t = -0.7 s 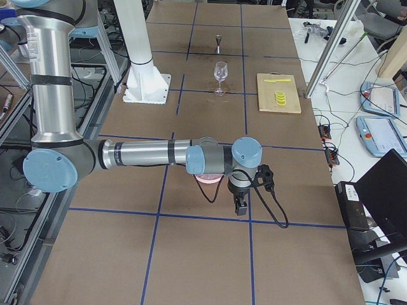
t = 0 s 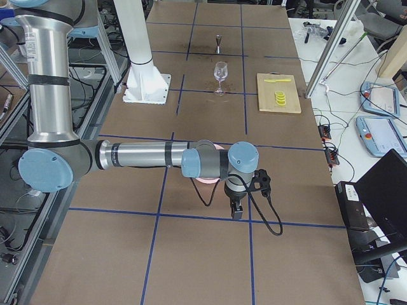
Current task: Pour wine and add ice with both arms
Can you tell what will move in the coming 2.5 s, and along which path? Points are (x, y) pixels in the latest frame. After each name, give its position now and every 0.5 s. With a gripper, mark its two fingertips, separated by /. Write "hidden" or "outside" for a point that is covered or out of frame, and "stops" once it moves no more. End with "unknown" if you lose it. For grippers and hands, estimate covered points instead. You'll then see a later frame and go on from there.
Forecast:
robot's right gripper: (230, 192)/(234, 214) (229, 194)/(232, 216) (226, 195)/(228, 218) stops

